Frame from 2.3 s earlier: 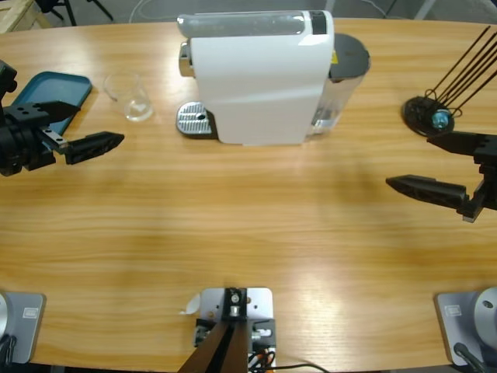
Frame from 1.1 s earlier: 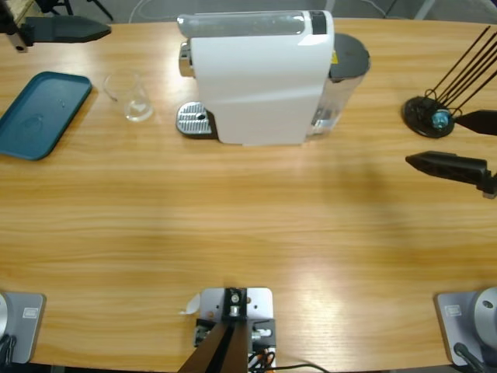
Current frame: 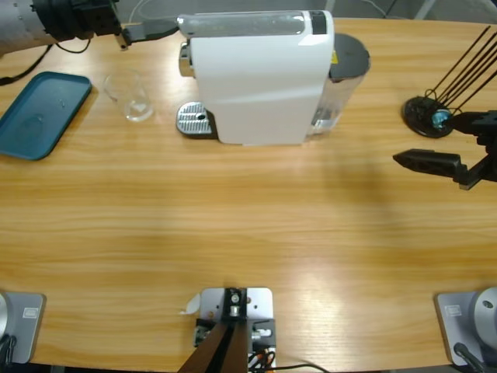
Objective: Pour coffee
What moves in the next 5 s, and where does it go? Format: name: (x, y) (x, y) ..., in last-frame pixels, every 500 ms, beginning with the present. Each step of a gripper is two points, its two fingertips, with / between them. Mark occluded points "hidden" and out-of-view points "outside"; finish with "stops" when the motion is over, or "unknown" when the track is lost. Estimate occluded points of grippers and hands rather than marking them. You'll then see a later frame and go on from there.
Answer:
silver coffee machine lid: (241, 24) (241, 24) (242, 24) (243, 23) (269, 17) (294, 12) stops
robot's left gripper: (163, 24)/outside (164, 15)/(164, 15) (165, 24)/(165, 24) (165, 19)/(165, 19) outside outside outside outside outside stops
robot's right gripper: (412, 158)/(458, 125) (412, 158)/(458, 125) (412, 158)/(458, 125) (412, 158)/(457, 125) (412, 157)/(457, 125) (412, 157)/(457, 125) (410, 158)/(457, 125) (448, 115)/(492, 107) (472, 101)/outside (450, 110)/(482, 122) (438, 111)/(465, 121)

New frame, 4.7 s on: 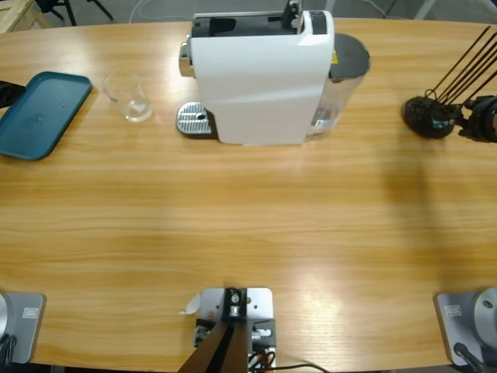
blue coffee capsule: (441, 120) (441, 120) (441, 120) (441, 120) (441, 120) (441, 120) (443, 118) (474, 82) hidden (428, 26) (284, 51)
robot's left gripper: outside/(3, 96) outside/(3, 96) outside/(3, 96) outside/(3, 96) outside/(4, 96) outside/(5, 97) outside/(5, 97) outside/(7, 97) outside/(13, 100) outside/(24, 104) outside/(31, 109)
robot's right gripper: (441, 114)/(473, 124) (435, 114)/(463, 123) (431, 117)/(458, 126) (437, 118)/(452, 123) (446, 121)/(446, 121) (446, 121)/(446, 121) (451, 121)/(451, 121) (489, 82)/(489, 82) outside (463, 24)/(463, 24) (275, 14)/(275, 14)

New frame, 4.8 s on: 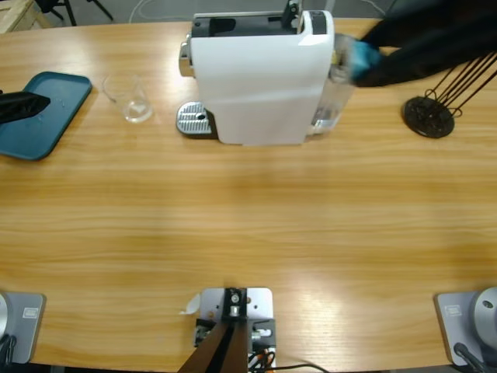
blue coffee capsule: (356, 60) (176, 37) (207, 8) (211, 11) (212, 18) (215, 21) (217, 21) hidden hidden hidden hidden
robot's left gripper: outside/(28, 106) outside/(33, 111) outside/(37, 114) outside/(37, 114) outside/(37, 114) outside/(38, 115) outside/(40, 116) outside/(40, 117) (2, 101)/(42, 119) stops
robot's right gripper: (388, 49)/(388, 49) (190, 21)/(190, 21) outside outside (221, 1)/(221, 1) (225, 15)/(226, 3) (222, 28)/outside (223, 21)/outside outside outside outside

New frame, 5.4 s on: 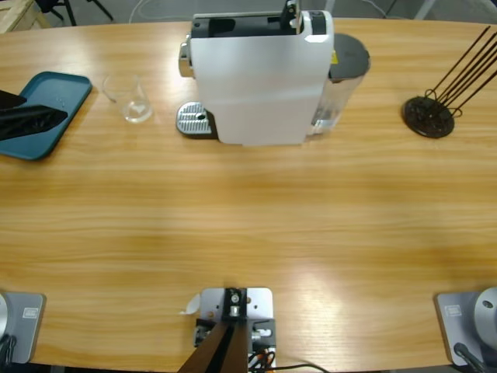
silver coffee machine lid: (293, 12) (287, 12) (278, 12) (245, 13) (241, 18) (241, 20) stops
robot's left gripper: (5, 103)/(44, 120) (7, 103)/(45, 121) (6, 103)/(46, 121) (6, 103)/(46, 121) (6, 103)/(46, 121) (6, 103)/(46, 121) (7, 103)/(46, 122) outside/(41, 86) (53, 91)/(97, 102) (81, 79)/(124, 86) (96, 88)/(136, 94)
robot's right gripper: outside outside outside outside (210, 6)/(210, 6) (209, 12)/(209, 12) (206, 27)/(206, 27) (220, 61)/(275, 13) (393, 131)/(444, 63) (425, 152)/(475, 86) (423, 157)/(473, 92)

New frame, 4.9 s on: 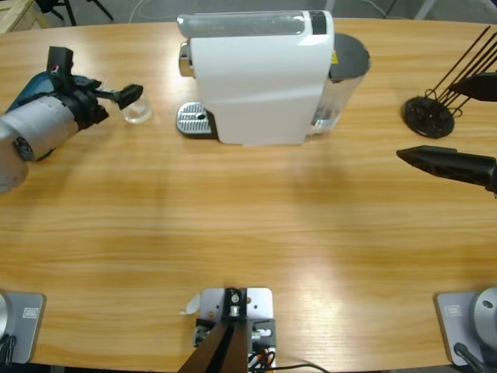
clear glass cup: (128, 96) (123, 95) (118, 93) (116, 95) (123, 93) (150, 95) (176, 102) (185, 102) stops
robot's left gripper: (94, 87)/(135, 93) (89, 86)/(127, 89) (107, 91)/(118, 92) (110, 97)/(121, 99) (101, 77)/(113, 81) (140, 86)/(150, 93) (167, 95)/(176, 102) (166, 85)/(194, 107) (166, 105)/(192, 127) (95, 109)/(125, 133) outside/(20, 135)
robot's right gripper: (423, 156)/(473, 91) (422, 161)/(471, 98) (422, 160)/(471, 98) (422, 160)/(471, 98) (438, 158)/(488, 94) (479, 177)/outside (494, 185)/outside outside outside outside (469, 67)/(469, 67)

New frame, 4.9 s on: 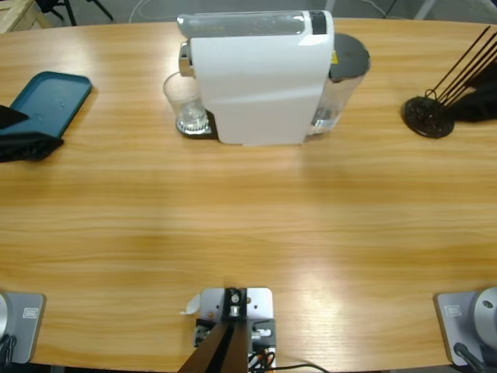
robot's left gripper: (3, 118)/(36, 145) outside outside/(14, 141) outside/(19, 142) outside/(20, 143) outside/(23, 144) outside/(23, 144) outside/(23, 145) stops
robot's right gripper: (477, 90)/(477, 90) outside outside outside outside outside outside (334, 0)/(334, 0) outside outside outside

